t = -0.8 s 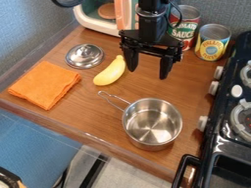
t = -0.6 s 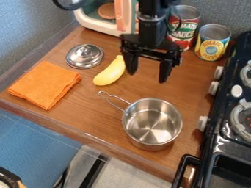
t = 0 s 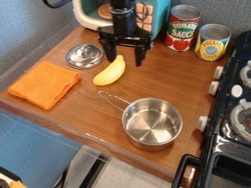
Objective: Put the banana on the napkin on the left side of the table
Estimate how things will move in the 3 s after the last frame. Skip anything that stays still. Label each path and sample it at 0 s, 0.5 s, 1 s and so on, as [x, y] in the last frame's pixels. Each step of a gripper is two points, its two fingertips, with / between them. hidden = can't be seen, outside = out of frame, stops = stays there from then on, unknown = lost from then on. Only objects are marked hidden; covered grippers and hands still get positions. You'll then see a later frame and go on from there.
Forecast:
yellow toy banana: [111, 73] [111, 73] [110, 73] [98, 66] [66, 59] [45, 67] [44, 77]
black robot gripper: [112, 62]/[138, 66] [102, 62]/[126, 66] [103, 71]/[123, 74] [93, 66]/[111, 69] [61, 60]/[82, 61] [36, 65]/[59, 64] [30, 71]/[56, 68]

